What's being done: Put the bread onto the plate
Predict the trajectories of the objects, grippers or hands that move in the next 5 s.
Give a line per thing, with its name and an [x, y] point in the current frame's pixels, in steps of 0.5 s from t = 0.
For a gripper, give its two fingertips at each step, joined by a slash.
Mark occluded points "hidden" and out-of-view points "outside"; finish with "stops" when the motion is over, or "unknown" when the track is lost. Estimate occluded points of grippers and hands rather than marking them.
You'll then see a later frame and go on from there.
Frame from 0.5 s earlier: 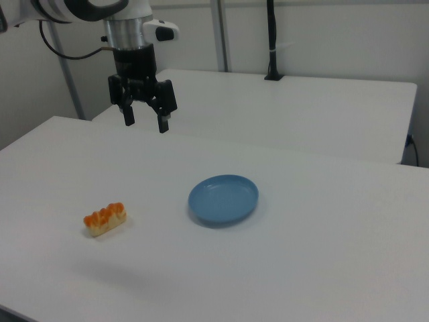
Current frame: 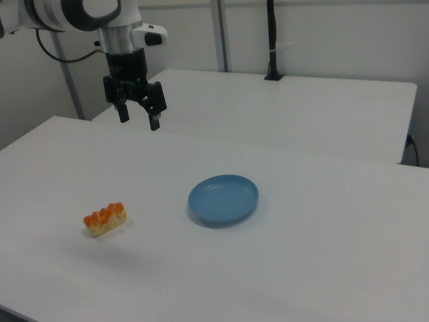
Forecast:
orange-topped bread: [105, 219] [105, 219] [105, 219] [106, 220] [106, 220] [107, 221] [141, 214] [181, 206] [220, 199] [228, 197] [229, 197]
gripper: [155, 129]/[127, 123] [154, 133]/[126, 126] [145, 138]/[120, 130] [132, 162]/[113, 151] [110, 203]/[92, 193] [114, 225]/[100, 216] [116, 206]/[113, 204] [195, 186]/[190, 183] [237, 204]/[229, 199] [232, 190]/[216, 178] [190, 148]/[171, 138]

